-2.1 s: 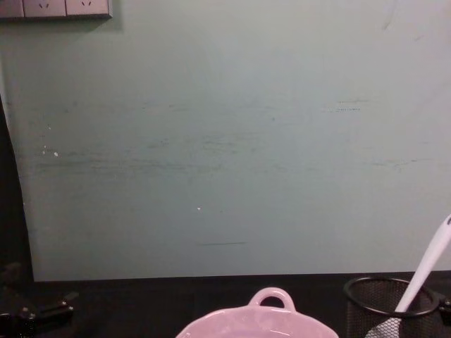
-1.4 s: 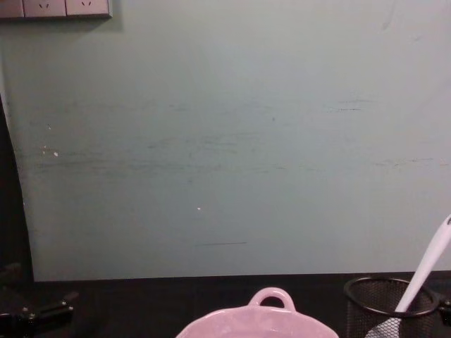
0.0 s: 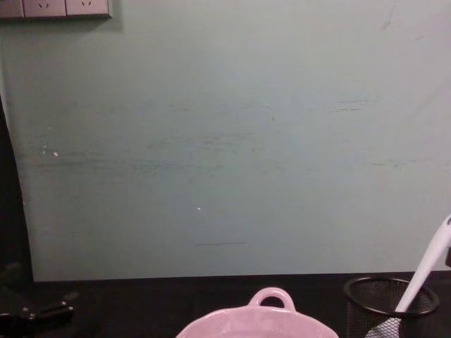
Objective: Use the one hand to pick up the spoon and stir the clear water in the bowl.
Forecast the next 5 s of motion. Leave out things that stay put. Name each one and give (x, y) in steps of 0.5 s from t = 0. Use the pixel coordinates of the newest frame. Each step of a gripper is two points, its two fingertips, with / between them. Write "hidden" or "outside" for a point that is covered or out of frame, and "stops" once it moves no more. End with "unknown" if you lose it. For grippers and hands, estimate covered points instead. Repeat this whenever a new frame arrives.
white silicone spatula: (410, 294) (410, 294) (410, 294) (410, 292) (408, 287) (395, 239) (392, 225) (390, 210) (377, 204) (319, 176) (270, 239)
robot's right gripper: outside (428, 225)/outside (417, 220)/(442, 246) (426, 228)/(436, 239) (432, 215)/(436, 219) (396, 159)/(402, 160) (377, 131)/(383, 130) (378, 133)/(384, 132) (373, 125)/(379, 123) (304, 100)/(310, 98) (245, 174)/(251, 171)

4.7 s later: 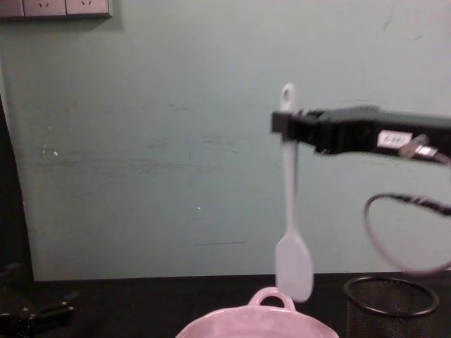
white silicone spatula: (291, 199) (256, 265) (236, 286) (256, 275) (253, 280) (222, 296) (237, 290) (286, 277) (276, 291) (216, 305) (221, 283)
robot's right gripper: (276, 123)/(282, 121) (234, 204)/(241, 201) (216, 215)/(222, 213) (248, 202)/(254, 201) (269, 207)/(275, 205) (211, 226)/(217, 223) (204, 215)/(210, 213) (276, 205)/(281, 203) (262, 215)/(268, 213) (193, 226)/(200, 223) (205, 210)/(211, 208)

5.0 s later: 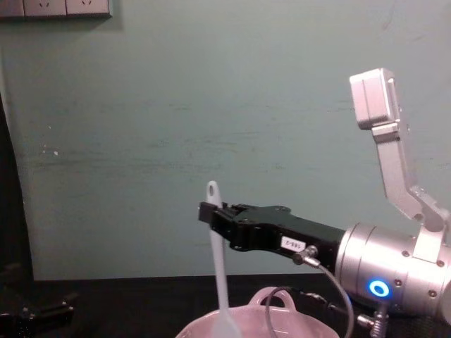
white silicone spatula: (221, 283) (254, 282) (259, 287) (214, 287) (238, 271) (259, 273) (240, 288) (211, 284) (252, 273) (264, 284) (228, 285)
robot's right gripper: (205, 210)/(211, 208) (270, 201)/(276, 199) (245, 212)/(251, 209) (184, 213)/(191, 211) (223, 198)/(229, 196) (272, 193)/(278, 192) (227, 210)/(234, 208) (192, 210)/(199, 208) (235, 199)/(241, 198) (255, 208)/(262, 205) (201, 216)/(207, 213)

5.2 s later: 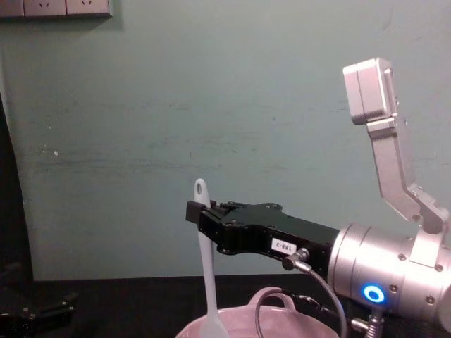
white silicone spatula: (209, 284) (239, 271) (276, 273) (230, 301) (202, 283) (261, 268) (233, 283) (250, 247) (299, 176) (389, 164) (397, 238)
robot's right gripper: (192, 209)/(199, 207) (225, 199)/(231, 198) (262, 200)/(268, 198) (207, 221)/(213, 218) (181, 209)/(188, 207) (245, 197)/(251, 195) (233, 210)/(239, 207) (202, 208)/(209, 205) (281, 105)/(288, 104) (381, 86)/(388, 84) (397, 166)/(403, 167)

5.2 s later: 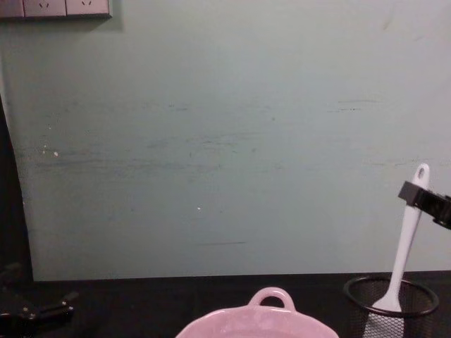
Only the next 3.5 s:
white silicone spatula: (400, 268) (407, 282) (413, 293) stops
robot's right gripper: (406, 190)/(412, 191) (420, 208)/(425, 211) (429, 215)/(447, 227) (441, 225)/outside outside outside (444, 298)/outside (446, 299)/outside

